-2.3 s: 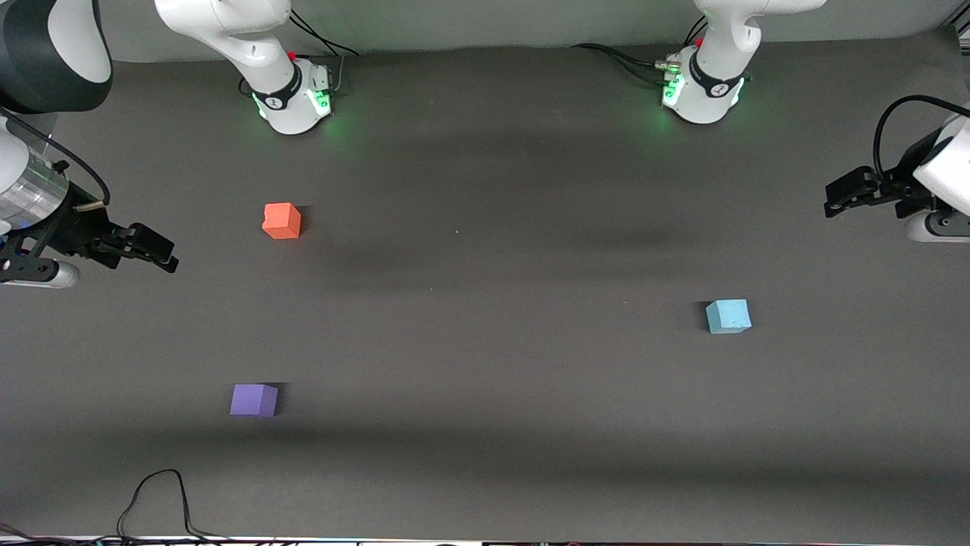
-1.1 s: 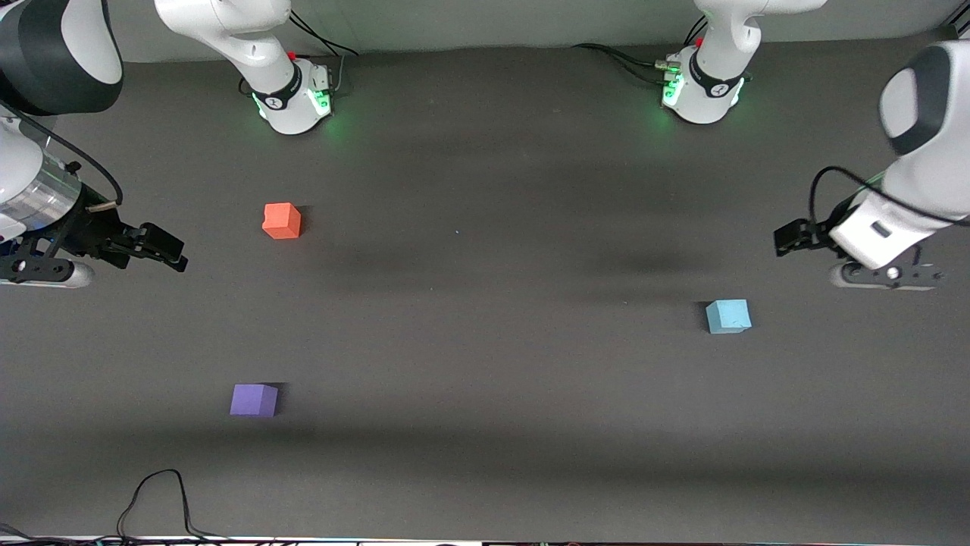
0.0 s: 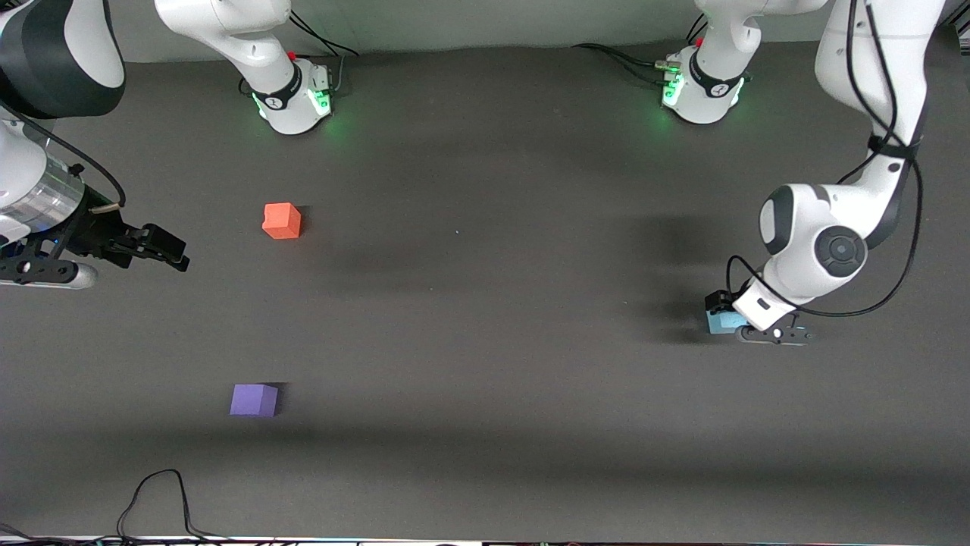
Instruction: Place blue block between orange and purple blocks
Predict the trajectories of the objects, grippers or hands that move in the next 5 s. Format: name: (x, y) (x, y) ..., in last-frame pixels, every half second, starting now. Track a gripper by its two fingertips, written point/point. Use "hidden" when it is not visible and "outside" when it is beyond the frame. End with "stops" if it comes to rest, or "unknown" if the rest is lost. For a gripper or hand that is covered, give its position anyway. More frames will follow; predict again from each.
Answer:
light blue block: (729, 315) (729, 315) (734, 318) (696, 307) (555, 270) (457, 246) (448, 250) (453, 256) stops
robot's left gripper: (714, 310)/(756, 312) (710, 313)/(743, 314) (717, 316)/(743, 316) (692, 301)/(723, 299) (517, 281)/(546, 275) (435, 239)/(462, 238) (436, 248)/(460, 248) (440, 255)/(464, 255) (436, 264)/(475, 261) (538, 310)/(586, 300) (737, 294)/(790, 289)
robot's right gripper: (131, 263)/(184, 266) (131, 263)/(183, 266) (132, 263)/(184, 266) (133, 263)/(185, 266) (133, 263)/(185, 266) (133, 263)/(186, 266) (133, 263)/(186, 266) (133, 263)/(186, 266) (133, 263)/(186, 266) (182, 258)/(236, 256) (354, 210)/(405, 210)

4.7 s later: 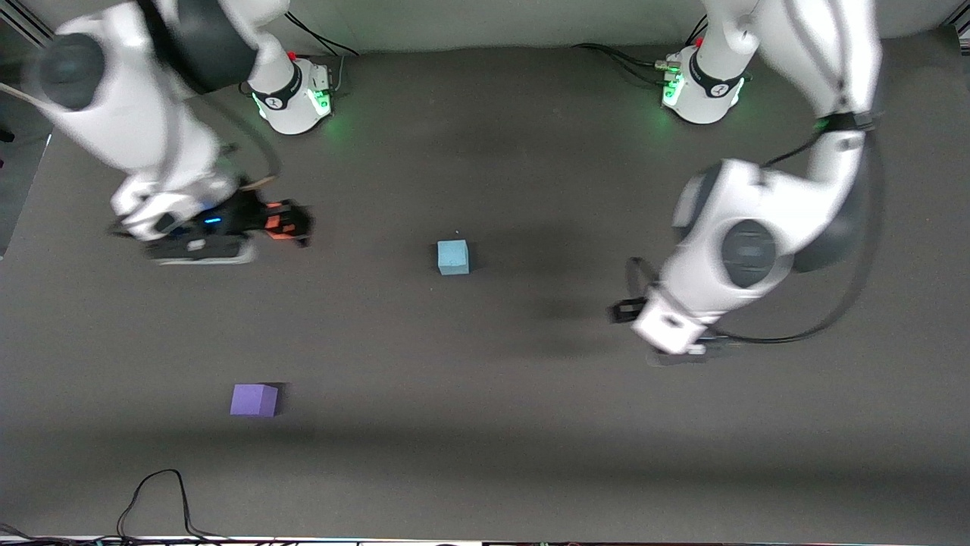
light blue block: (453, 256) (453, 256) (453, 256) (453, 256) (453, 256) (441, 259) (349, 278) (223, 287) (136, 288) (201, 309) (253, 307)
robot's left gripper: (619, 317)/(668, 309) (792, 271)/(848, 266) (813, 224)/(876, 224) (824, 202)/(890, 204) stops
robot's right gripper: (243, 244)/(296, 244) (397, 201)/(446, 200) (422, 242)/(464, 244) (434, 260)/(473, 261) (439, 258)/(469, 259) (427, 266)/(453, 267) (338, 276)/(370, 278) (211, 288)/(245, 290) (114, 286)/(144, 289) (194, 310)/(218, 314) (248, 302)/(271, 304)

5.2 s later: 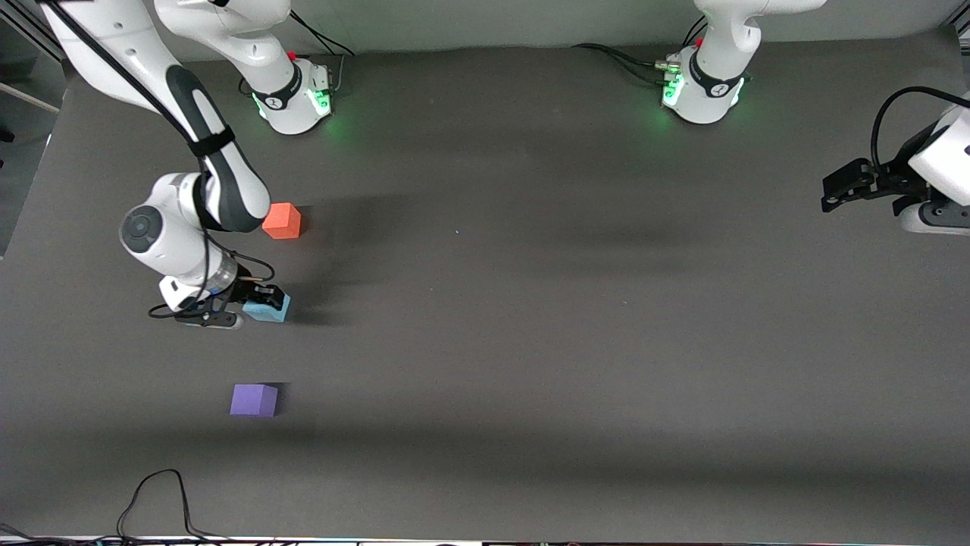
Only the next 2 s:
robot's right gripper: (256, 304)/(278, 306) (262, 310)/(286, 311) (222, 291)/(262, 289) (135, 248)/(181, 245) (121, 227)/(173, 224)

